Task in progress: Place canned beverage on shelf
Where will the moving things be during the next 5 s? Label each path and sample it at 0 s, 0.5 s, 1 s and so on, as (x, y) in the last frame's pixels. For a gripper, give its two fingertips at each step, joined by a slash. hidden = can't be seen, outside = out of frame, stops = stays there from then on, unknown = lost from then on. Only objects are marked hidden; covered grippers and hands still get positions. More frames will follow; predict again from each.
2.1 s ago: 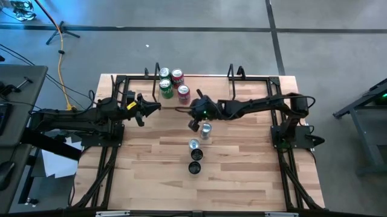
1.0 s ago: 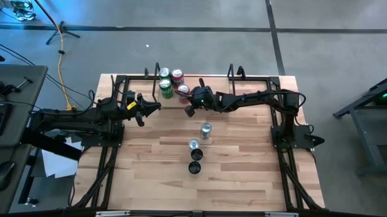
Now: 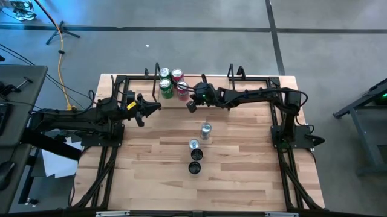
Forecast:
robot's right gripper: (190, 96)/(190, 96) (188, 93)/(188, 93) (185, 90)/(185, 90) (181, 89)/(181, 89) (185, 91)/(185, 91) (202, 100)/(202, 100) (222, 119)/(222, 119) stops

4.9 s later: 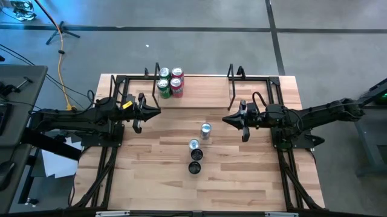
slim silver and blue can: (206, 131) (206, 131) (206, 131) (206, 131) (206, 131) (206, 131) (206, 131) (206, 131) (203, 120) (206, 100) (207, 95)
robot's right gripper: (222, 118)/(222, 118) (222, 118)/(222, 118) (222, 117)/(222, 117) (215, 115)/(217, 107) (202, 121)/(206, 109) (198, 129)/(202, 114) (202, 138)/(204, 124) (203, 136)/(205, 125) (204, 128)/(205, 119) (198, 97)/(203, 89) (209, 88)/(216, 83)

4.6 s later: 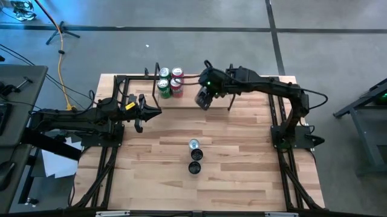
robot's right gripper: (201, 94)/(206, 88) (208, 90)/(215, 85) (203, 91)/(210, 87) (202, 93)/(211, 87) (204, 87)/(213, 80) (217, 75)/(226, 68) (229, 85)/(238, 78) (218, 109)/(220, 106) (220, 109)/(220, 108) (216, 99)/(216, 99) (211, 91)/(211, 91)

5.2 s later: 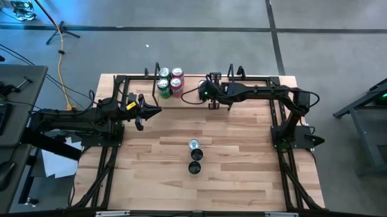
slim silver and blue can: (203, 90) (200, 89) (198, 89) (198, 89) (198, 88) (197, 88) (196, 87) (195, 86) (193, 85) stops
robot's right gripper: (209, 88)/(209, 88) (205, 85)/(205, 85) (214, 87)/(214, 87) (205, 94)/(205, 94) (203, 93)/(203, 93) (202, 91)/(202, 91) (201, 88)/(201, 88) (199, 86)/(199, 86) (198, 87)/(198, 87) (197, 82)/(197, 82) (199, 81)/(199, 81)

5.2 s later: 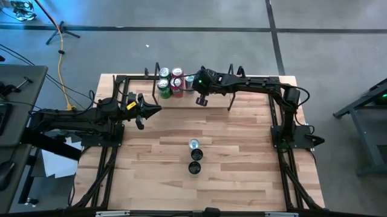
robot's right gripper: (199, 88)/(199, 88) (191, 85)/(191, 85) (190, 79)/(190, 79) (192, 82)/(192, 82) (192, 88)/(192, 88) (194, 84)/(194, 84) (192, 82)/(192, 82) (205, 80)/(205, 80) (228, 88)/(228, 88) (233, 107)/(233, 107) (231, 108)/(231, 108)

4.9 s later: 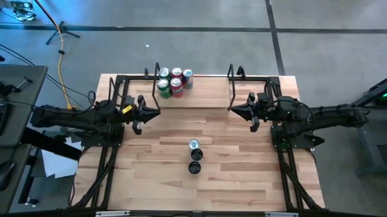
robot's left gripper: (160, 111)/(160, 111) (160, 112)/(160, 112) (160, 112)/(160, 112) (160, 112)/(160, 112) (160, 112)/(160, 112) (160, 112)/(160, 112) (160, 112)/(160, 112) (162, 108)/(161, 113) (179, 104)/(180, 117) (192, 123)/(188, 138) (197, 139)/(189, 152)

